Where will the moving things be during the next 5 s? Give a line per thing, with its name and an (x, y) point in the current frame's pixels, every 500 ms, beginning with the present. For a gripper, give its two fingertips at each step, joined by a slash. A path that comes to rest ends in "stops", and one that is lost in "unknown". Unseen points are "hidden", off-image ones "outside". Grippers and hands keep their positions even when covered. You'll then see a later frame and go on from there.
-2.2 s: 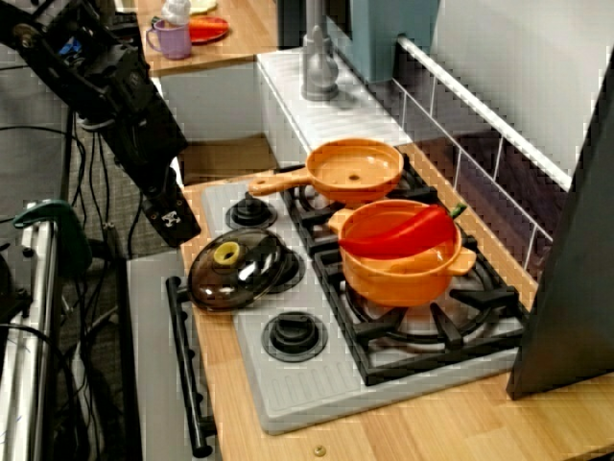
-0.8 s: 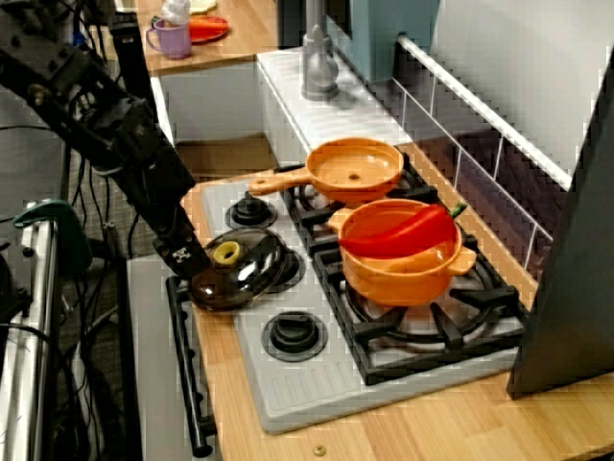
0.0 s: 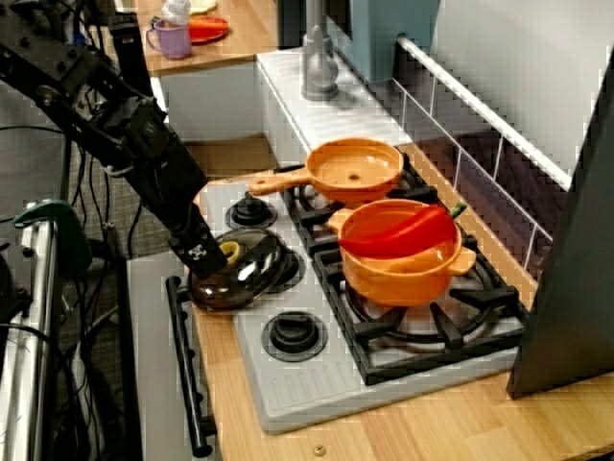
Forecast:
glass lid with yellow knob: (237, 270) (237, 270) (239, 272) (240, 274) (246, 258) (261, 218) (276, 178) (341, 162) (382, 139) (381, 134) (364, 147)
black robot gripper: (213, 272)/(196, 230) (231, 277)/(213, 236) (244, 284)/(226, 248) (243, 285)/(232, 259) (246, 266)/(239, 248) (261, 220)/(253, 206) (276, 174)/(267, 163) (342, 158)/(330, 147) (385, 135)/(373, 125) (384, 130)/(371, 121) (368, 142)/(355, 134)

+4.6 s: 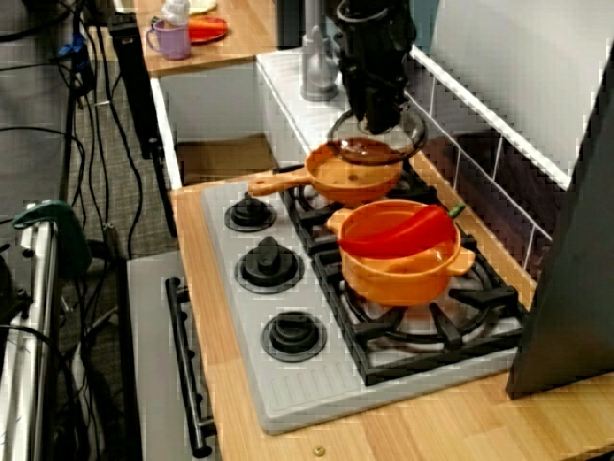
glass lid with yellow knob: (378, 134) (363, 147) (360, 149) (356, 150) (353, 152) (354, 145) (352, 156) (350, 165) (359, 159) (354, 165) (352, 169)
black robot gripper: (381, 131)/(368, 122) (368, 142)/(354, 134) (365, 144)/(351, 135) (362, 146)/(348, 137) (359, 148)/(345, 138) (359, 141)/(345, 132) (358, 152)/(345, 142) (358, 160)/(344, 151) (366, 154)/(353, 144) (361, 160)/(347, 151) (360, 166)/(341, 151)

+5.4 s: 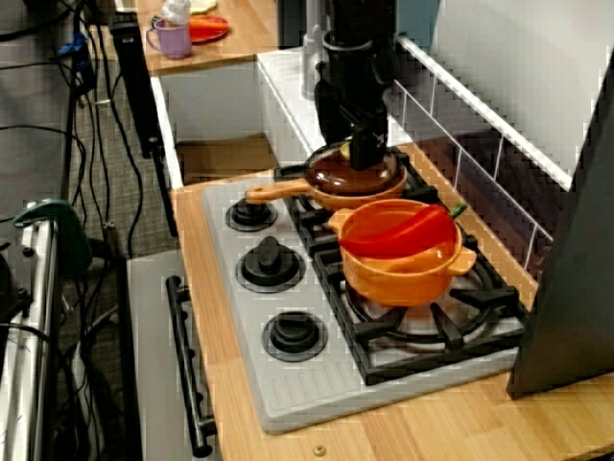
black robot gripper: (366, 168)/(335, 143) (360, 162)/(326, 137) (352, 135)/(319, 113) (347, 168)/(312, 138) (359, 194)/(322, 159) (399, 212)/(358, 176) (416, 224)/(374, 187) (423, 240)/(380, 201) (425, 259)/(382, 220) (427, 275)/(387, 236) (430, 274)/(406, 244)

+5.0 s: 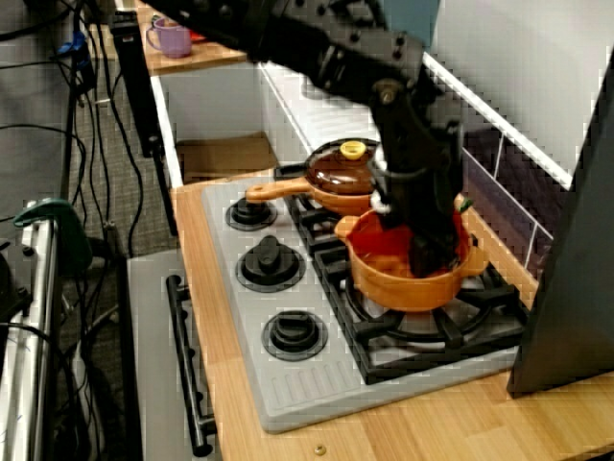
red chili pepper: (412, 231) (410, 171) (379, 61) (347, 28) (320, 17) (332, 28) (363, 45) (380, 59) (387, 72) (387, 71) (388, 89)
black robot gripper: (430, 274)/(406, 244) (426, 212)/(401, 182) (401, 102)/(374, 86) (371, 71)/(345, 56) (349, 57)/(324, 42) (359, 73)/(339, 51) (377, 93)/(361, 69) (389, 107)/(373, 82) (391, 117)/(375, 92) (393, 116)/(376, 92) (402, 134)/(383, 108)

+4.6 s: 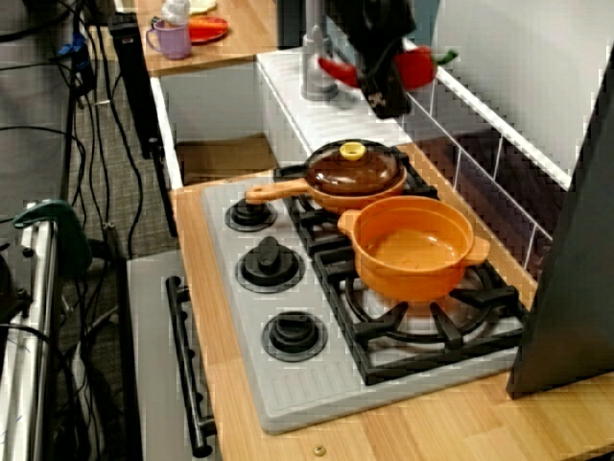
red chili pepper: (387, 71) (388, 93) (400, 114) (398, 159) (406, 196) (411, 216) (415, 230) (419, 232) stops
black robot gripper: (393, 116)/(376, 92) (404, 139)/(385, 111) (416, 163)/(396, 134) (415, 209)/(394, 178) (420, 246)/(401, 213) (431, 240)/(405, 204) (430, 229)/(401, 190) (412, 209)/(383, 169) (381, 191)/(344, 157) (369, 186)/(327, 155) (381, 198)/(338, 166)

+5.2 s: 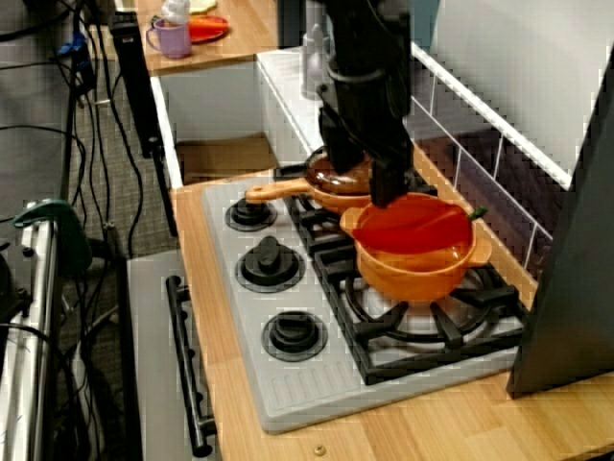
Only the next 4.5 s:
red chili pepper: (419, 232) (419, 232) (419, 232) (419, 233) (421, 236) (426, 235) (433, 216) (420, 191) (408, 166) (399, 146)
orange two-handled pot: (414, 247) (414, 247) (414, 247) (414, 247) (414, 247) (419, 245) (425, 229) (411, 204) (397, 179) (387, 159)
black robot gripper: (387, 204)/(343, 171) (395, 217)/(351, 185) (403, 225)/(360, 192) (405, 227)/(362, 194) (407, 230)/(368, 200) (405, 228)/(378, 205) (390, 207)/(377, 194) (377, 181)/(363, 167) (364, 155)/(350, 140) (354, 136)/(341, 121)

